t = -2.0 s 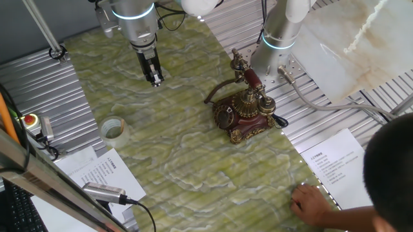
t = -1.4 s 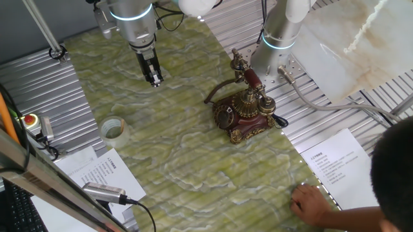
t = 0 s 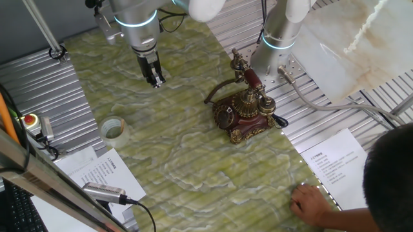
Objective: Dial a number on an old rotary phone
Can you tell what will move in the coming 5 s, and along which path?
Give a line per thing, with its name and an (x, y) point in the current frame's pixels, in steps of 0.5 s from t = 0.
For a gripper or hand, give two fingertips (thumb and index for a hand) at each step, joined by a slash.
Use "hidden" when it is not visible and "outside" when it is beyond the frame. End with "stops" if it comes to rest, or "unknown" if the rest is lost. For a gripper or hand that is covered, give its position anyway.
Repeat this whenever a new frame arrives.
gripper: (155, 88)/(155, 88) (150, 92)/(150, 92) (149, 100)/(149, 100) (152, 110)/(149, 106) (151, 112)/(147, 108) (145, 112)/(142, 108) (143, 115)/(136, 107) (139, 118)/(132, 109) (134, 116)/(130, 112) (132, 117)/(129, 113) (130, 119)/(126, 115)

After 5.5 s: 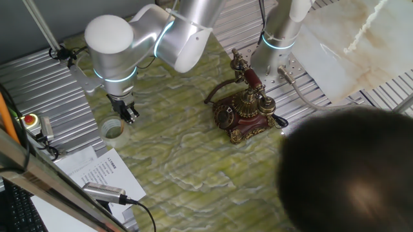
antique rotary phone: (246, 105) (246, 105) (250, 115) (253, 126) stops
human hand: outside (237, 110)/(248, 93) (242, 119)/(257, 104) (247, 128)/(264, 116) (246, 130)/(264, 119) (247, 131)/(265, 119) outside outside (336, 203)/(339, 184) (354, 194)/(358, 176) (385, 179)/(389, 164)

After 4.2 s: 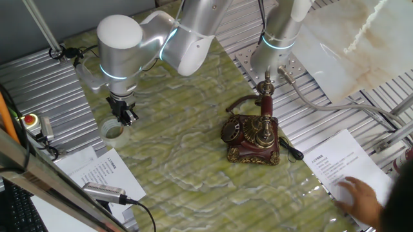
bottle with red label: (404, 162) (403, 163) (403, 164) (396, 177) hidden hidden (404, 175) (404, 175) hidden hidden hidden
human hand: (336, 203)/(339, 184) (367, 188)/(370, 171) (397, 173)/(401, 159) (395, 189)/(407, 173) outside outside outside outside outside (309, 204)/(311, 193) (306, 204)/(309, 194)
gripper: (123, 125)/(121, 123) (124, 126)/(121, 122) (123, 125)/(122, 124) (124, 127)/(120, 123) (123, 125)/(122, 124) (123, 126)/(121, 123) (125, 126)/(121, 122) (124, 125)/(122, 123) (123, 125)/(122, 124) (121, 122)/(120, 121) (117, 118)/(116, 117)

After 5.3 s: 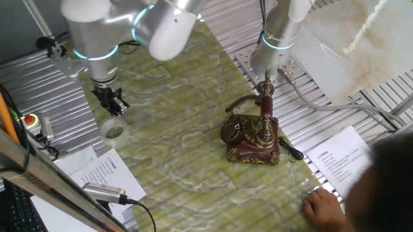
small wooden stick: (116, 123) (124, 123) (133, 122) (146, 128) (151, 130) (150, 130) (157, 128) (166, 126) (174, 125) (181, 125) (189, 125)
gripper: (116, 116)/(114, 115) (118, 111)/(116, 110) (128, 112)/(126, 111) (143, 122)/(142, 121) (148, 123)/(147, 122) (147, 124)/(146, 123) (149, 123)/(148, 122) (157, 123)/(156, 122) (181, 114)/(180, 113) (184, 117)/(182, 116) (185, 117)/(183, 116)

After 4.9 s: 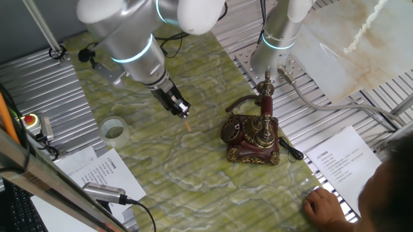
small wooden stick: (187, 124) (194, 126) (206, 125) (217, 125) (219, 124) (219, 123) (224, 124) (229, 123) (232, 121) stops
gripper: (184, 117)/(183, 116) (192, 120)/(190, 119) (207, 120)/(205, 119) (214, 119)/(212, 119) (217, 116)/(216, 115) (217, 116)/(216, 115) (221, 117)/(220, 116) (227, 116)/(225, 115) (229, 114)/(227, 113) stops

